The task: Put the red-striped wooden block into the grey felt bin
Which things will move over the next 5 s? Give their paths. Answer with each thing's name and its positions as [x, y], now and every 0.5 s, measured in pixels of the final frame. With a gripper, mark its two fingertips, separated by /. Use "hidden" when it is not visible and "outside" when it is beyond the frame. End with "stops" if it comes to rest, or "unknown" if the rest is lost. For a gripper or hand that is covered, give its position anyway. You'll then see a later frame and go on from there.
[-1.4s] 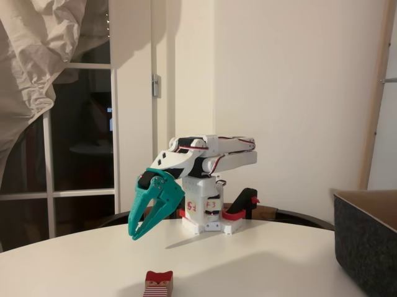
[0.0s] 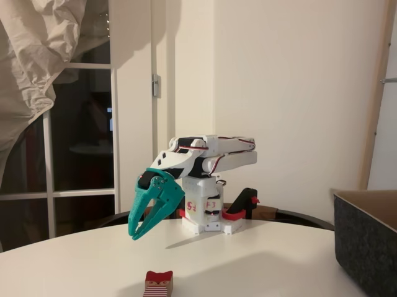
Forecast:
gripper: [107, 204]/[106, 204] [107, 204]/[106, 204] [107, 204]/[106, 204] [107, 204]/[106, 204] [107, 199]/[107, 199] [103, 120]/[103, 120] [89, 46]/[86, 44] [72, 89]/[60, 72] [122, 217]/[93, 200] [170, 260]/[148, 260] [172, 292]/outside

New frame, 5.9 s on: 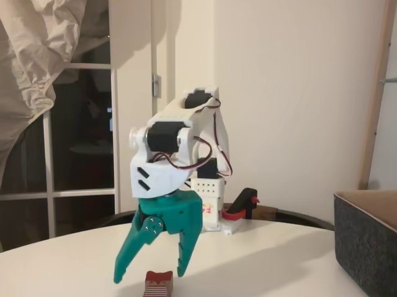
red-striped wooden block: [158, 291] [158, 291] [159, 291] [159, 291] [157, 291] [150, 287] [128, 259] [112, 190] [167, 132] [304, 116] [387, 127]
gripper: outside outside outside outside outside outside [77, 295]/[63, 292] [57, 176]/[44, 165] [137, 75]/[125, 60] [337, 42]/[330, 25] outside

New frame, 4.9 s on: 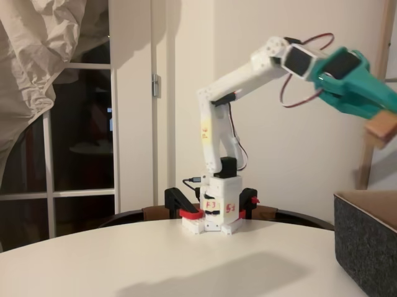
gripper: outside outside outside outside outside [277, 49]/[263, 17] [81, 80]/[66, 62] [76, 188]/[58, 170] [86, 132]/[81, 120] [96, 163]/[90, 149] [106, 186]/[105, 185]

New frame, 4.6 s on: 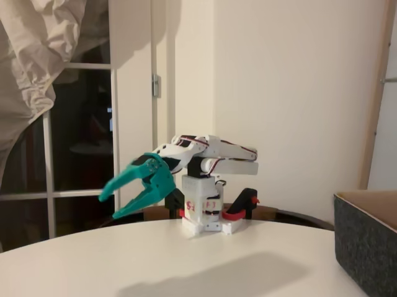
gripper: [96, 169]/[91, 157] [109, 190]/[109, 190] [116, 204]/[116, 204] stops

